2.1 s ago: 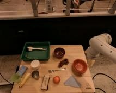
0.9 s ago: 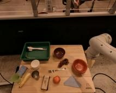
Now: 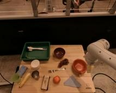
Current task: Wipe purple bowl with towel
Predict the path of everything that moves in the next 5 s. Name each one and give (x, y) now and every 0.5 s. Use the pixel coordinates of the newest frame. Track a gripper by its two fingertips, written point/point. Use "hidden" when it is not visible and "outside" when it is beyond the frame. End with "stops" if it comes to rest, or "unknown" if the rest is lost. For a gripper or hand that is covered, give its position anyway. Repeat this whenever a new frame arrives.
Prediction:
robot's right gripper: (89, 72)/(84, 59) (87, 76)/(83, 62) (85, 79)/(80, 65) (82, 82)/(76, 68) (80, 85)/(73, 70) (78, 87)/(72, 73) (77, 88)/(71, 74) (76, 88)/(70, 74) (76, 88)/(70, 75) (74, 86)/(70, 77) (73, 82)/(71, 80)

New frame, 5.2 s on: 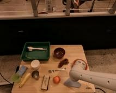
blue-gray folded towel: (72, 83) (72, 83) (72, 83) (72, 83) (72, 83) (72, 83) (72, 83) (72, 83) (72, 82) (71, 81) (70, 79)
robot's right gripper: (72, 80)/(71, 79) (72, 79)/(71, 77) (74, 82)/(70, 74) (74, 80)/(71, 75) (77, 84)/(71, 73) (77, 87)/(70, 74) (76, 87)/(69, 74) (75, 87)/(69, 75) (73, 83)/(71, 78) (73, 81)/(72, 80) (72, 81)/(72, 80)

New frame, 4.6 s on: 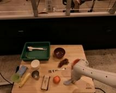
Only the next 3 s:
blue-gray folded towel: (70, 81) (70, 78) (69, 74) (68, 71) (67, 68) (66, 64) (65, 61)
robot's right gripper: (73, 81)/(72, 80) (72, 81)/(72, 80) (71, 78)/(71, 77) (70, 73)/(70, 73) (68, 68)/(68, 68) (68, 64)/(67, 63) (68, 60)/(67, 60)

